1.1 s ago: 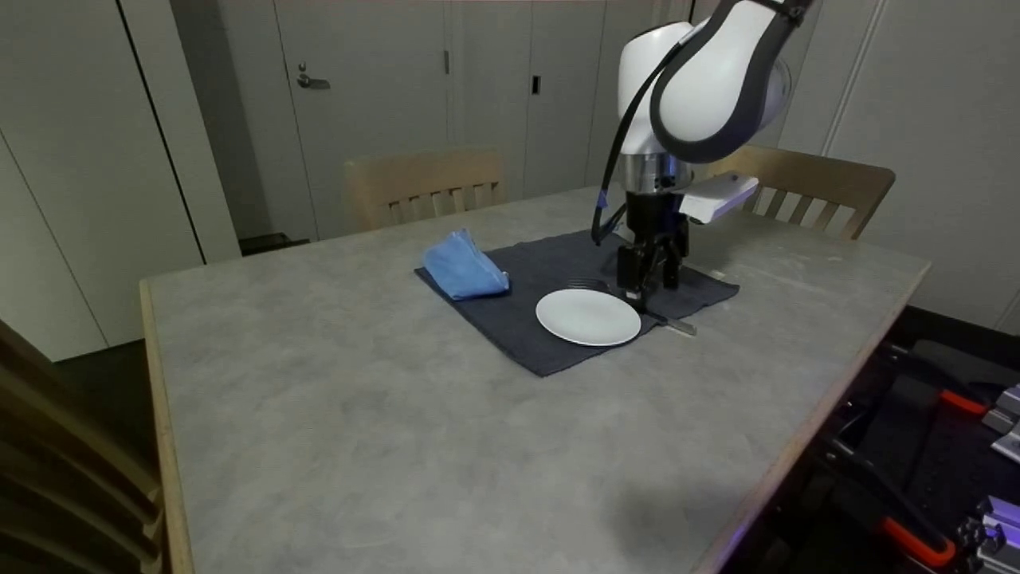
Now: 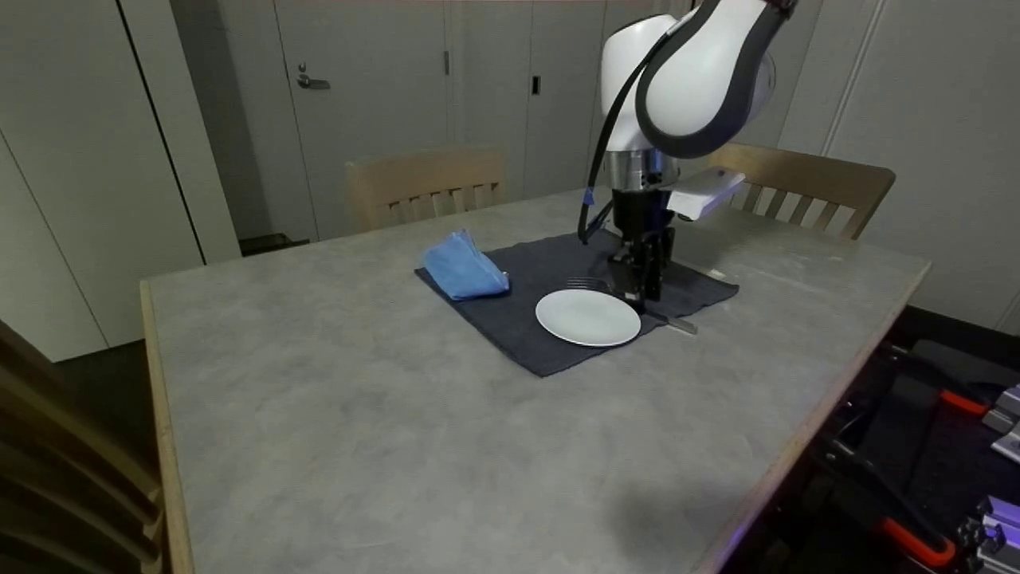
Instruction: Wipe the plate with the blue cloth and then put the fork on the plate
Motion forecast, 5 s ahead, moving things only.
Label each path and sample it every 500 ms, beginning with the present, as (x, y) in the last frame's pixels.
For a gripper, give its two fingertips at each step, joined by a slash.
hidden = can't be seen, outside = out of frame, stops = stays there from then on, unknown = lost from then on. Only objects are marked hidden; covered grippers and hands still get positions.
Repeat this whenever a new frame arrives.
gripper: (650, 298)/(636, 310) (639, 302)/(638, 303) (640, 300)/(639, 301) (654, 297)/(653, 298) (651, 296)/(650, 297) (641, 298)/(640, 299) (641, 294)/(634, 298) (633, 292)/(632, 292) (634, 292)/(633, 293) (652, 294)/(651, 295) (647, 293)/(646, 294)

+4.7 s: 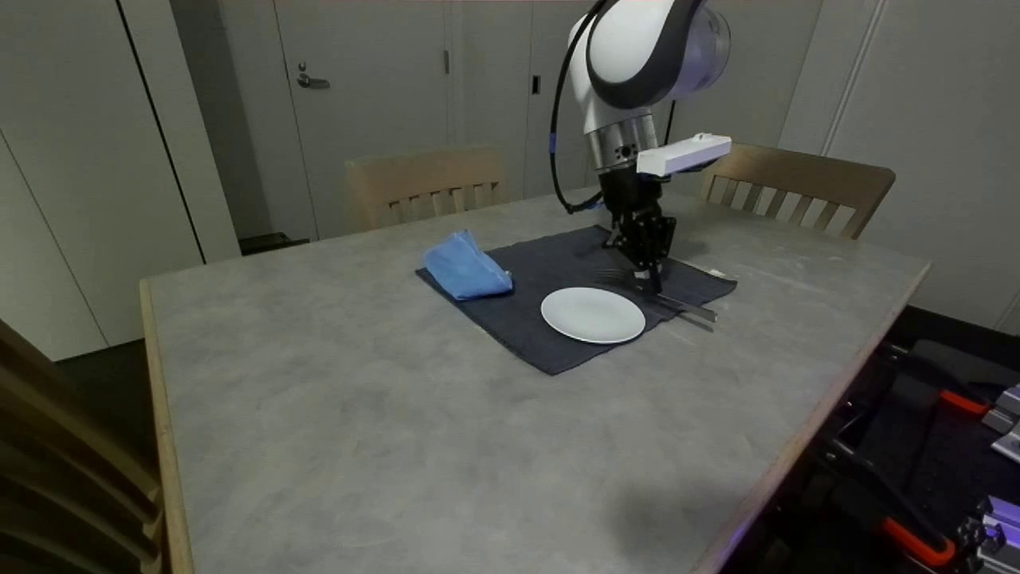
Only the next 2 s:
silver fork: (657, 297) (649, 303) (640, 310) (632, 316) (621, 314)
gripper: (652, 292)/(651, 292) (642, 298)/(641, 298) (642, 307)/(642, 307) (634, 312)/(634, 312) (621, 311)/(619, 313)

